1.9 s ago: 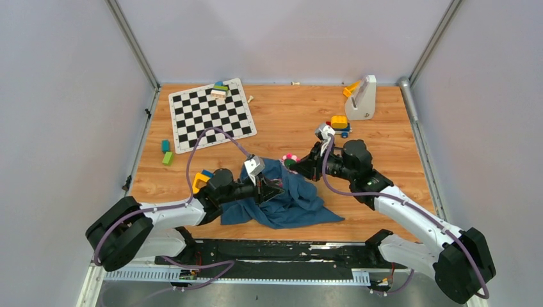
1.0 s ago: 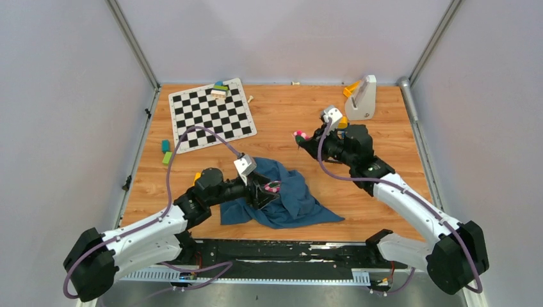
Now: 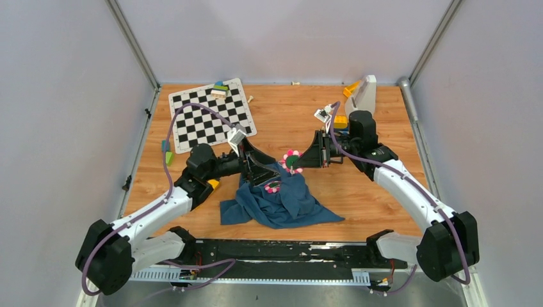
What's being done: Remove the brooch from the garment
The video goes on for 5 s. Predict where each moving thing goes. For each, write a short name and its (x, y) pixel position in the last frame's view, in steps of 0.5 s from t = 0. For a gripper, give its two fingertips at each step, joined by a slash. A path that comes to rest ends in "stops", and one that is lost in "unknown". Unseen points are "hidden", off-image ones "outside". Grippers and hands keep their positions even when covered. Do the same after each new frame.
robot's left gripper: (275, 160)/(280, 172) (285, 161)/(286, 168) (288, 162)/(289, 163) (289, 161)/(289, 162) (286, 159)/(286, 159) (288, 158)/(288, 158) (288, 158)/(288, 158) (288, 160)/(288, 160) stops
robot's right gripper: (294, 164)/(294, 164) (293, 163)/(293, 162) (291, 163)/(291, 163) (290, 165)/(292, 160) (298, 178)/(304, 166) (286, 180)/(295, 165) (286, 176)/(294, 159) (286, 174)/(294, 158) (286, 171)/(292, 158) (285, 174)/(293, 160) (287, 175)/(294, 159)

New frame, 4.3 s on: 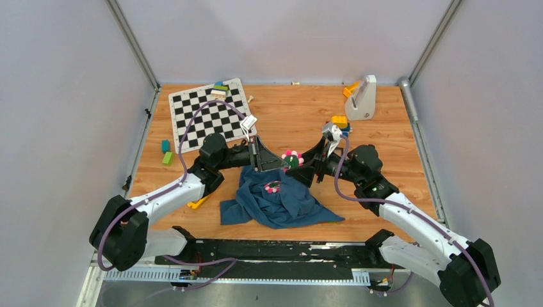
robot's right gripper: (286, 171)/(292, 159) (287, 175)/(294, 160) (286, 173)/(293, 158) (286, 171)/(293, 157) (286, 171)/(292, 157) (296, 169)/(303, 154) (295, 147)/(298, 144) (292, 151)/(295, 148) (292, 156)/(294, 153) (292, 160)/(297, 152) (295, 164)/(298, 160)

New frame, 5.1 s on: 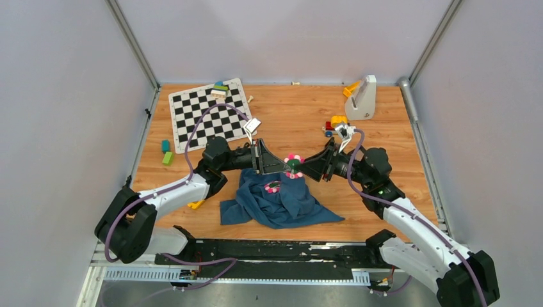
robot's left gripper: (291, 167)/(291, 167) (291, 167)/(291, 167) (290, 169)/(290, 169) (284, 169)/(288, 176) (281, 162)/(289, 175) (287, 162)/(295, 175) (290, 164)/(297, 174) (292, 165)/(295, 169) (292, 167)/(296, 174) (290, 170)/(292, 176) (289, 167)/(293, 180)

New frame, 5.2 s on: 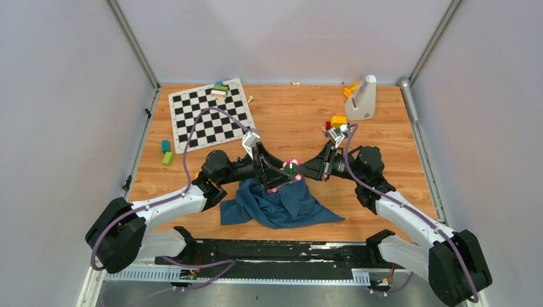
pink and green flower brooch: (291, 170) (290, 170) (290, 171) (290, 172) (290, 173) (290, 174) (291, 176) stops
robot's left gripper: (292, 167)/(295, 177) (293, 164)/(294, 168) (293, 164)/(293, 166) (293, 165)/(293, 167) (293, 165)/(294, 167) (295, 166)/(295, 167) (295, 166)/(295, 168) (294, 173)/(294, 174) (292, 178)/(292, 179) (289, 176)/(287, 188) (285, 176)/(285, 188)
robot's right gripper: (293, 169)/(293, 170) (291, 170)/(292, 170) (291, 170)/(291, 170) (291, 170)/(292, 170) (293, 171)/(294, 171) (296, 172)/(296, 171) (296, 172)/(296, 172) (293, 177)/(294, 176) (291, 182)/(291, 181) (291, 180)/(291, 179) (291, 177)/(292, 176)

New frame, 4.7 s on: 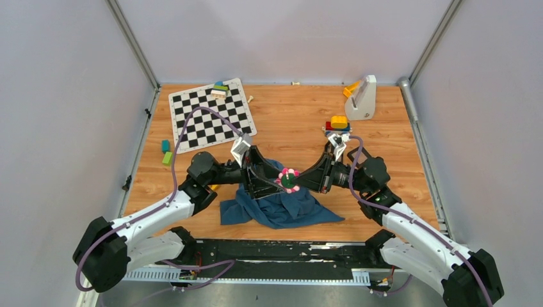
robot's left gripper: (286, 176)/(285, 189) (285, 177)/(286, 184) (285, 173)/(285, 176) stops

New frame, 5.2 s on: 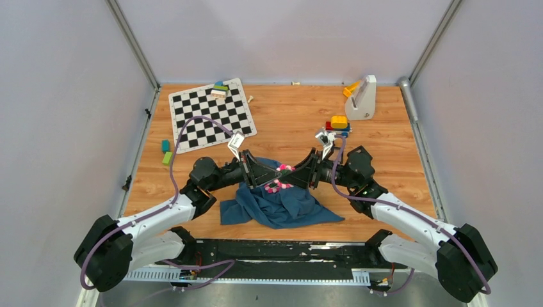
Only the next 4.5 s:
robot's right gripper: (280, 177)/(282, 173) (282, 177)/(284, 173) (281, 175)/(283, 171) (282, 171)/(283, 169) (282, 172)/(283, 170) (283, 181)/(286, 175) (293, 175)/(298, 170) (301, 172)/(307, 169) (297, 159)/(297, 159) (292, 162)/(292, 162)

